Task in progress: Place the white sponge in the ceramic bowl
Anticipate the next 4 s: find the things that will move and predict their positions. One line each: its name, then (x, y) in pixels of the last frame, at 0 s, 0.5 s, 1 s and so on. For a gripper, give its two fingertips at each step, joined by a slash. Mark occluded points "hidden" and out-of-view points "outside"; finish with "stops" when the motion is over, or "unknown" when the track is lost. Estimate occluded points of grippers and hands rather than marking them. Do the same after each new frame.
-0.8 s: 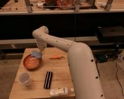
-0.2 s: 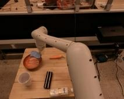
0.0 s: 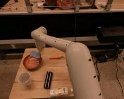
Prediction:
robot's right gripper: (40, 53)/(39, 53) (40, 53)/(39, 53) (39, 53)/(39, 53) (39, 53)/(38, 53) (39, 53)/(38, 53) (38, 53)/(38, 53) (39, 54)/(37, 52) (39, 54)/(36, 52) (39, 55)/(35, 51)

